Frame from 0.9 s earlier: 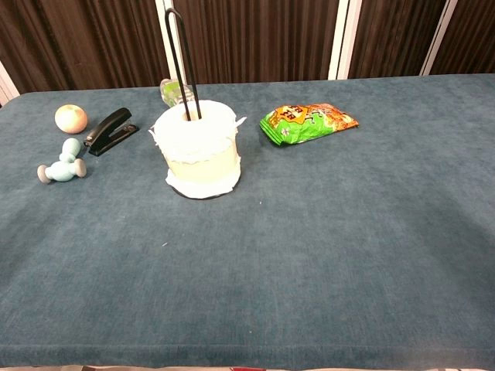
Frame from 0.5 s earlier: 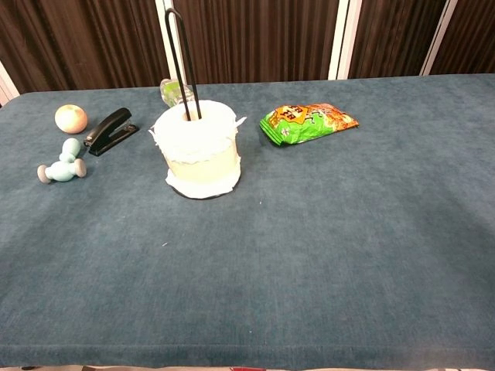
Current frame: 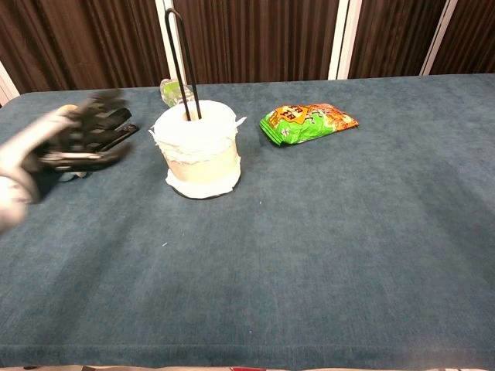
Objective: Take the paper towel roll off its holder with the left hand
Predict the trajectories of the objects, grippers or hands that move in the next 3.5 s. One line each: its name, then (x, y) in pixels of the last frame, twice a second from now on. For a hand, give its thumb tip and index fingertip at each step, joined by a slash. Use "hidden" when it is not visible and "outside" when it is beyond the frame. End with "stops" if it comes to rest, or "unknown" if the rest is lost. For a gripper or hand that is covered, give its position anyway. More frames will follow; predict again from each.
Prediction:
white paper towel roll: (199, 148) (203, 148) (203, 145) (198, 60) hidden (63, 37) (87, 119) (101, 168)
black wire paper towel holder: (198, 121) (200, 120) (203, 117) (211, 117) stops
left robot hand: (130, 148)/(121, 94) (197, 152)/(178, 104) (200, 141)/(179, 103) (187, 43)/(160, 22) outside (35, 13)/(12, 0) (70, 111)/(52, 69) (91, 170)/(76, 110)

